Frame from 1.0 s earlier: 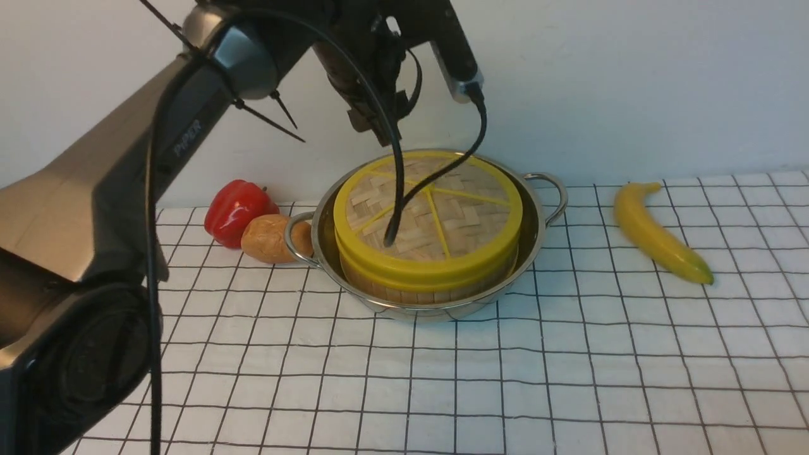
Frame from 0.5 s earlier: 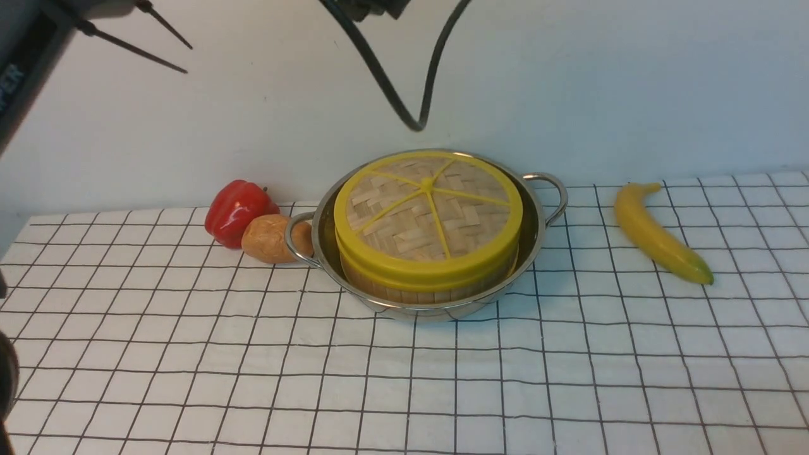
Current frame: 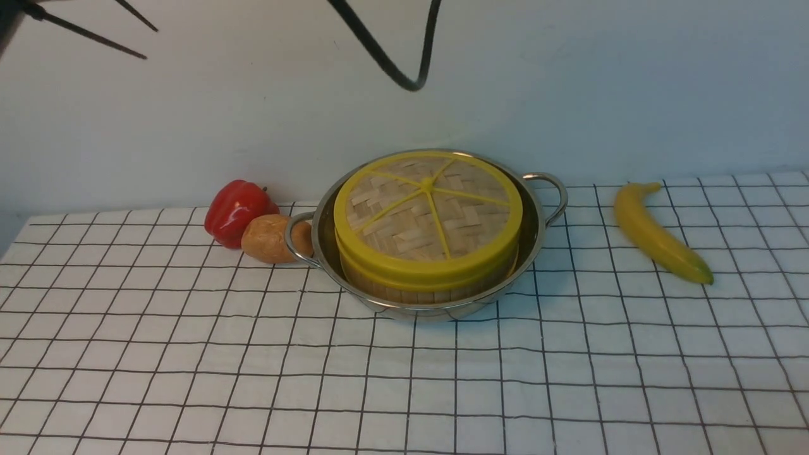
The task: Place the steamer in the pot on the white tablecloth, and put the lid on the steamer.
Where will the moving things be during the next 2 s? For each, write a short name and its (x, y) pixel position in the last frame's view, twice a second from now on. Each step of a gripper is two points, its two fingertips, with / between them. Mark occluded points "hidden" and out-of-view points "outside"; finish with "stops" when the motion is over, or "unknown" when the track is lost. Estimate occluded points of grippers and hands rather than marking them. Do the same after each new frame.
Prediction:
robot's left gripper: outside outside outside/(57, 376) outside outside

